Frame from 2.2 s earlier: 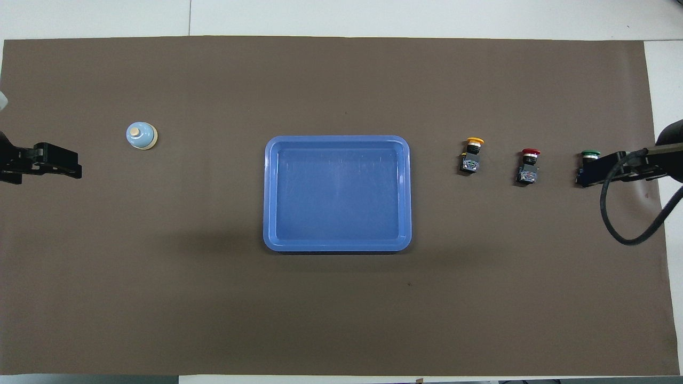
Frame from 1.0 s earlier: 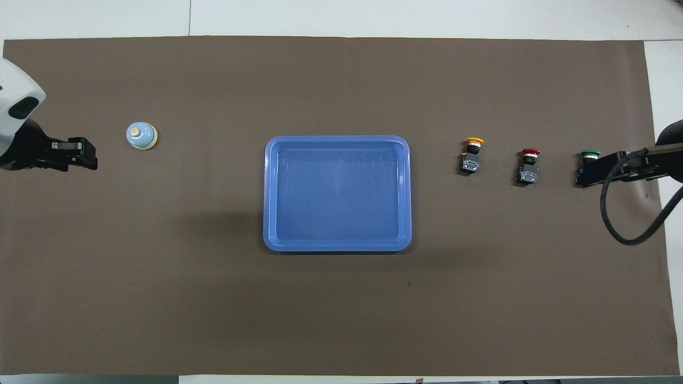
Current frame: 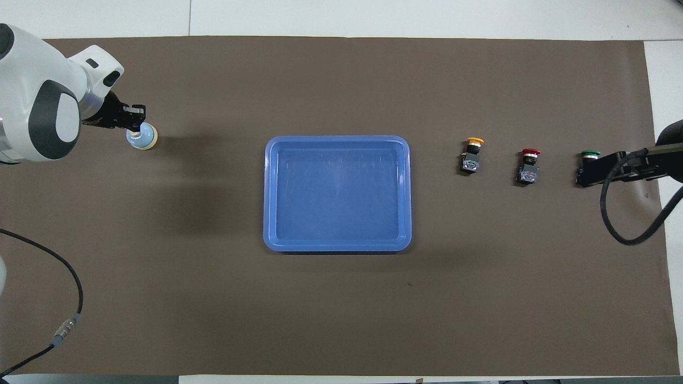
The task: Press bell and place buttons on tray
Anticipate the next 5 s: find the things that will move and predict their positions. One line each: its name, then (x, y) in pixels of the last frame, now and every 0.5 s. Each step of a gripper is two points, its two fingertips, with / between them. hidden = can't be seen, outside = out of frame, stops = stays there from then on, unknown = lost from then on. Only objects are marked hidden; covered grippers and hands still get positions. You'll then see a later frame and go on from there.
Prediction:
robot's left gripper: (134, 125)/(134, 125) (128, 130)/(128, 130) (131, 131)/(131, 131) (129, 132)/(129, 132) (103, 126)/(76, 130) (78, 157)/(24, 165) (81, 170)/(26, 176) (82, 175)/(25, 181) (92, 174)/(35, 179) (90, 174)/(33, 179) (84, 173)/(27, 179)
robot's right gripper: (646, 173)/(586, 179) (646, 173)/(586, 179) (646, 173)/(586, 179) (655, 173)/(596, 178) (658, 176)/(598, 180) (615, 167)/(560, 169) (534, 156)/(490, 151) (495, 160)/(458, 154) (490, 162)/(456, 156) (475, 159)/(460, 156) (476, 144)/(459, 142)

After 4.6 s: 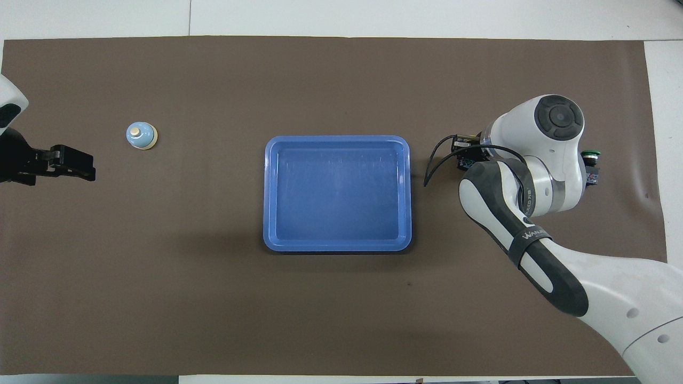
yellow-capped push button: (471, 154) hidden hidden hidden hidden (377, 179) stops
red-capped push button: hidden hidden hidden (528, 166) (528, 166) (528, 166) hidden (528, 166) (528, 166) (528, 164) (512, 147)
robot's right gripper: (475, 157)/(460, 154) (461, 144)/(444, 142) (396, 170)/(378, 170) (382, 180)/(366, 180) (386, 183)/(365, 182) (431, 161)/(391, 153) (548, 142)/(506, 133) (555, 165)/(517, 156) (545, 179)/(510, 171) (535, 176)/(519, 173) (510, 153)/(492, 150)

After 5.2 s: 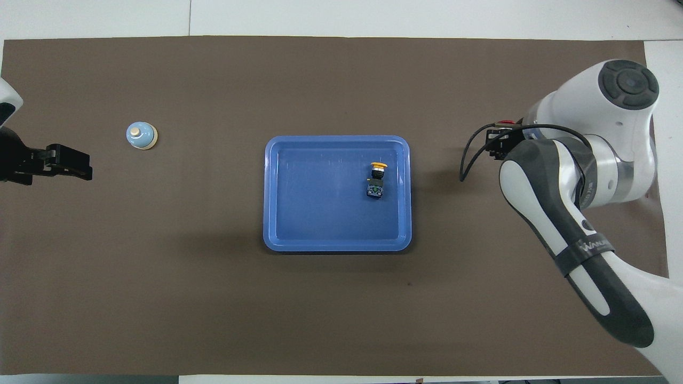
red-capped push button: (504, 140) hidden hidden hidden hidden (336, 192) stops
robot's right gripper: (478, 149)/(459, 147) (367, 178)/(349, 176) (348, 188)/(331, 187) (345, 201)/(329, 200) (366, 194)/(327, 189) (508, 138)/(463, 127) (619, 145)/(576, 138) (619, 171)/(580, 165) (608, 171)/(571, 165) (590, 170)/(574, 168) (568, 155)/(551, 153)

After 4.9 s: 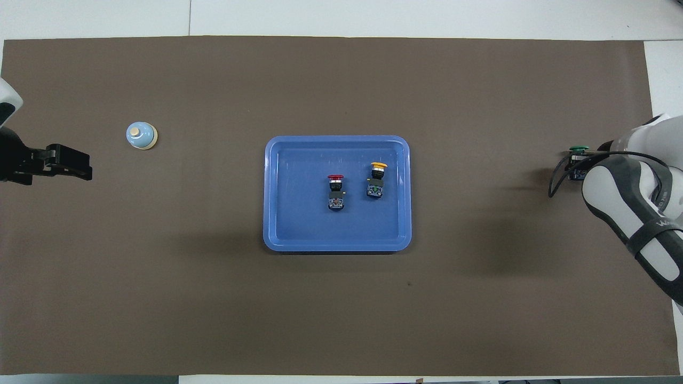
green-capped push button: (578, 164) hidden hidden hidden hidden hidden hidden (304, 199) stops
robot's left gripper: (84, 173)/(27, 179) (84, 173)/(27, 179) (84, 173)/(27, 179) (84, 173)/(27, 179) (84, 173)/(27, 179) (84, 173)/(27, 179) (84, 173)/(27, 179) (84, 173)/(27, 179) (84, 173)/(27, 179) (84, 173)/(27, 179) (86, 164)/(58, 167)
robot's right gripper: (579, 162)/(562, 161) (500, 145)/(481, 142) (377, 176)/(358, 173) (318, 194)/(301, 192) (314, 198)/(298, 196) (316, 204)/(291, 202) (331, 198)/(292, 193) (414, 146)/(370, 133) (501, 125)/(453, 118) (593, 124)/(539, 124) (655, 160)/(596, 166)

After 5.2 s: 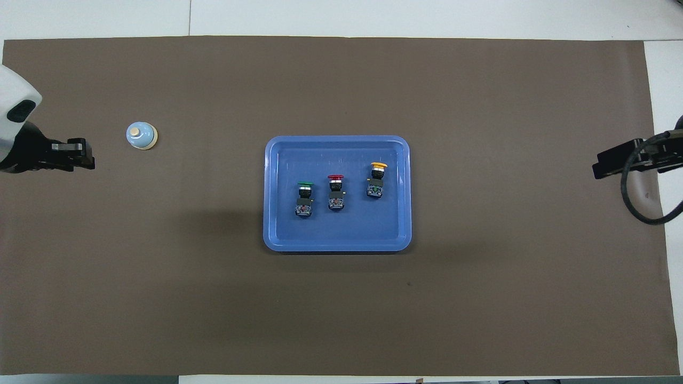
robot's left gripper: (98, 154)/(87, 155) (126, 120)/(126, 120) (129, 122)/(129, 122) (122, 124)/(121, 124) (130, 129)/(130, 129) (130, 129)/(130, 129) (92, 128)/(82, 129) (83, 158)/(27, 162) (100, 169)/(46, 172) (106, 167)/(53, 169) (109, 168)/(56, 169)

